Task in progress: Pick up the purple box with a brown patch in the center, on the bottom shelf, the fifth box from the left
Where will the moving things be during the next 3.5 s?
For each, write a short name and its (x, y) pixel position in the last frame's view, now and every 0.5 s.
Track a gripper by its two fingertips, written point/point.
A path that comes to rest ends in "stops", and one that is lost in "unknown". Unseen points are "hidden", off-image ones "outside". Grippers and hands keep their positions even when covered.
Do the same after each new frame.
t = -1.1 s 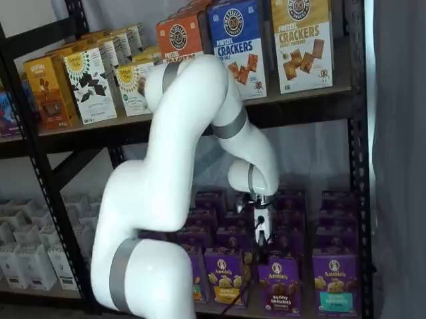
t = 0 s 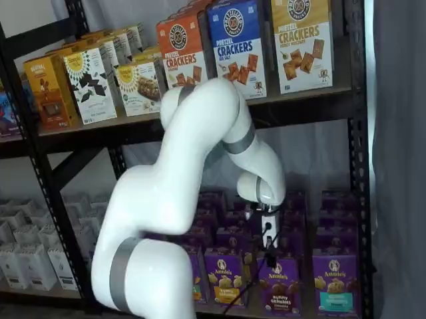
gripper: (272, 264)/(274, 243) (274, 273)/(277, 252) (275, 277)/(277, 258) (276, 276)/(277, 262) (275, 277)/(277, 263) (275, 277)/(276, 266) (277, 274)/(278, 266) (278, 273)/(279, 267)

